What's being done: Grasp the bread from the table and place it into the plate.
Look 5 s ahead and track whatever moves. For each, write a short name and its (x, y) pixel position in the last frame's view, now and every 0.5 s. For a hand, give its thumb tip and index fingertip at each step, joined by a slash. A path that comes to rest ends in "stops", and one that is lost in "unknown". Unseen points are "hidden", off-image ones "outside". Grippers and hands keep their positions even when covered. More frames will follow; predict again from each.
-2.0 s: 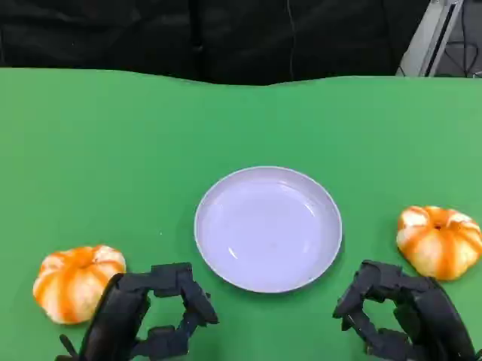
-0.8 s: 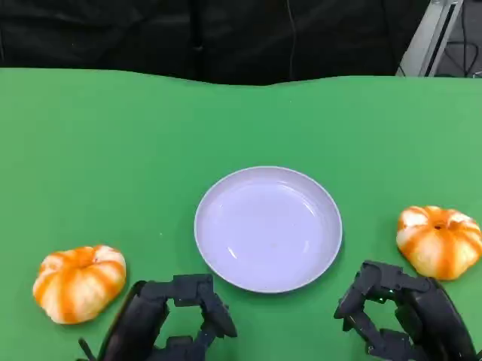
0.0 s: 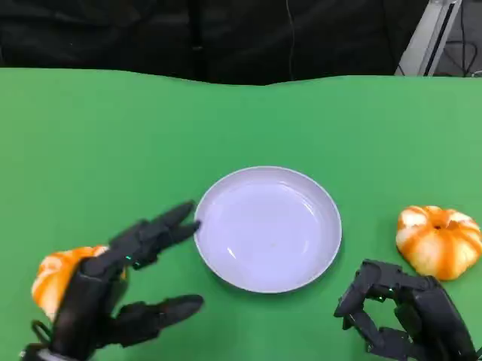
orange-striped bread roll: (79, 284) (79, 284) (79, 284) (79, 284) (79, 283) (80, 279) (80, 277) (79, 276) (73, 275) (86, 252) (132, 225)
left robot hand: (203, 301)/(194, 203) (146, 288)/(142, 181) (120, 305)/(120, 215) (115, 325)/(112, 236) (115, 325)/(110, 240) (113, 315)/(112, 240) (110, 311)/(115, 242) (105, 314)/(116, 251) (101, 309)/(107, 271) (115, 289)/(119, 258) (158, 270)/(164, 242)

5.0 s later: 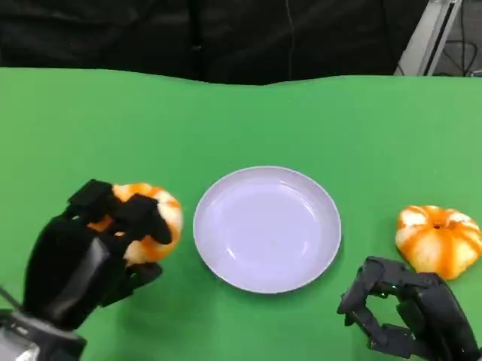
orange-striped bread roll: (136, 223) (183, 207) (234, 206) (256, 201) (261, 199) (258, 205) (263, 207) (274, 216) (269, 262) stops
left robot hand: (161, 269)/(168, 241) (206, 254)/(215, 226) (253, 252)/(260, 225) (273, 244)/(279, 219) (277, 241)/(281, 214) (274, 247)/(278, 220) (278, 247)/(289, 212) (286, 248)/(312, 195) (288, 234)/(314, 180) (262, 211)/(289, 137) (210, 232)/(237, 144)
right robot hand: (350, 305)/(338, 313) (348, 307)/(335, 314) (345, 306)/(333, 314) (342, 306)/(330, 314) (340, 306)/(327, 314) stops

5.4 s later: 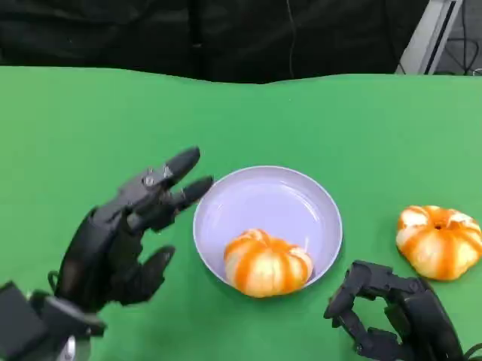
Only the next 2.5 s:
left robot hand: (172, 248)/(198, 150) (175, 314)/(198, 215) (189, 349)/(208, 256) (211, 343)/(209, 267) (202, 334)/(213, 311) (196, 328)/(216, 338)

